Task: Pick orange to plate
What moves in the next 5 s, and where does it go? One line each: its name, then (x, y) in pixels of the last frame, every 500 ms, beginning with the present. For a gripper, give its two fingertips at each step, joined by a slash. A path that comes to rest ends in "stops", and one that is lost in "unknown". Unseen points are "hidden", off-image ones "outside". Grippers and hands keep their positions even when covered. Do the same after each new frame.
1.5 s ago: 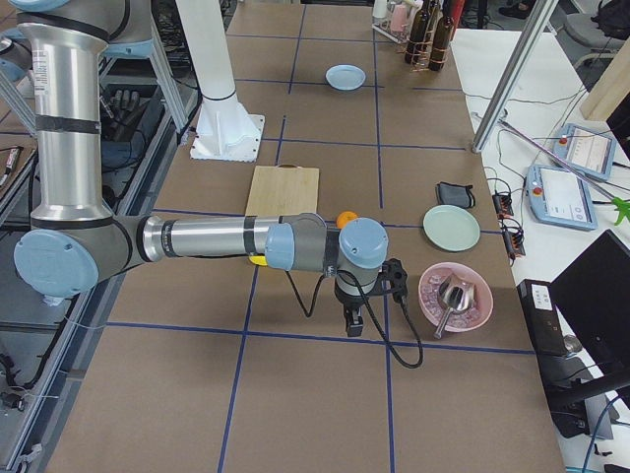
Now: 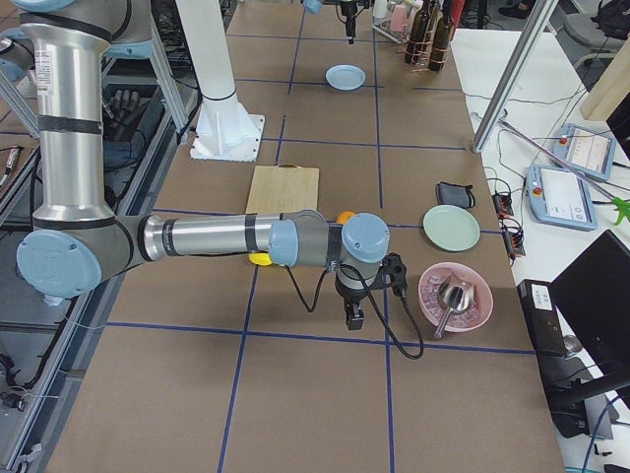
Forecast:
light blue plate: (345, 77) (345, 77) (347, 79) (349, 82) (351, 85) (357, 109) (353, 123) (350, 138) stops
robot's left gripper: (352, 39)/(350, 45) (343, 60)/(343, 65) (341, 66)/(341, 70) (341, 69)/(341, 69) (346, 72)/(346, 72) (353, 98)/(353, 99) (346, 120)/(346, 120) (345, 121)/(347, 123) (355, 80)/(354, 89) (376, 22)/(370, 32) outside
robot's right gripper: (345, 287)/(350, 321) (344, 288)/(349, 322) (344, 288)/(349, 323) (344, 288)/(349, 323) (344, 287)/(350, 322) (345, 286)/(350, 320) (345, 285)/(351, 319) (347, 280)/(352, 314) (356, 261)/(362, 293) (371, 233)/(377, 261) (378, 212)/(384, 238)

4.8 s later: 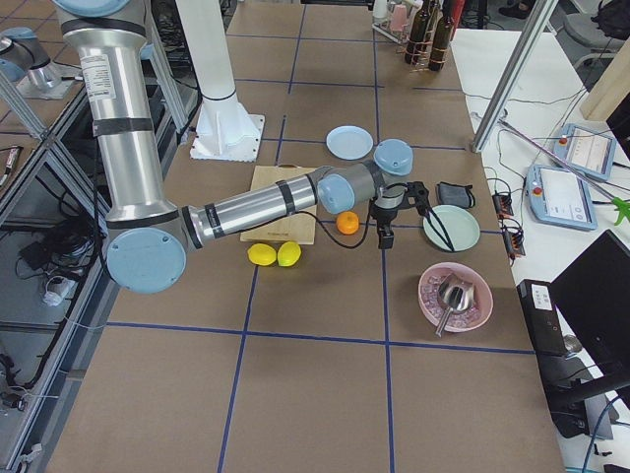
orange: (348, 223) (348, 223) (348, 223) (348, 223) (348, 223) (347, 222) (347, 218) (350, 190) (354, 157) (356, 135) (354, 137)
robot's left gripper: (375, 0)/(369, 10) outside outside stops
robot's right gripper: (376, 219)/(382, 246) (378, 207)/(385, 232) (367, 203)/(372, 224) (357, 203)/(361, 223) (352, 207)/(356, 226) (350, 213)/(354, 231) (347, 214)/(351, 229) (357, 181)/(360, 195) (362, 142)/(362, 154) (356, 134)/(355, 144) (355, 134)/(353, 145)

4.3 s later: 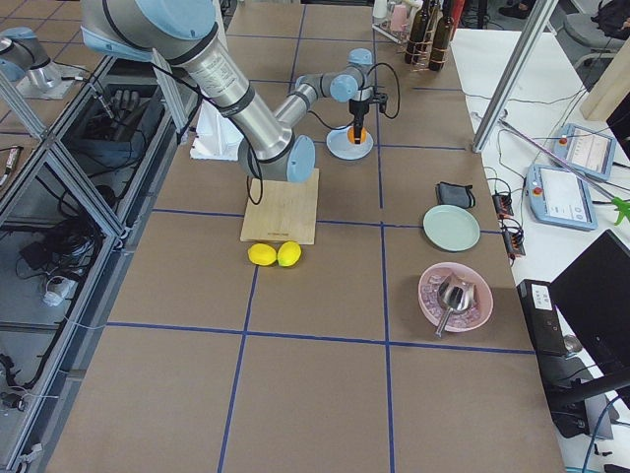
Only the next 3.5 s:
robot's right gripper: (359, 134)/(357, 144) (354, 135)/(353, 145) (362, 129)/(361, 143) (377, 142)/(381, 158) (386, 193)/(400, 214) (368, 260)/(379, 290) (340, 292)/(346, 326) (338, 293)/(344, 327)

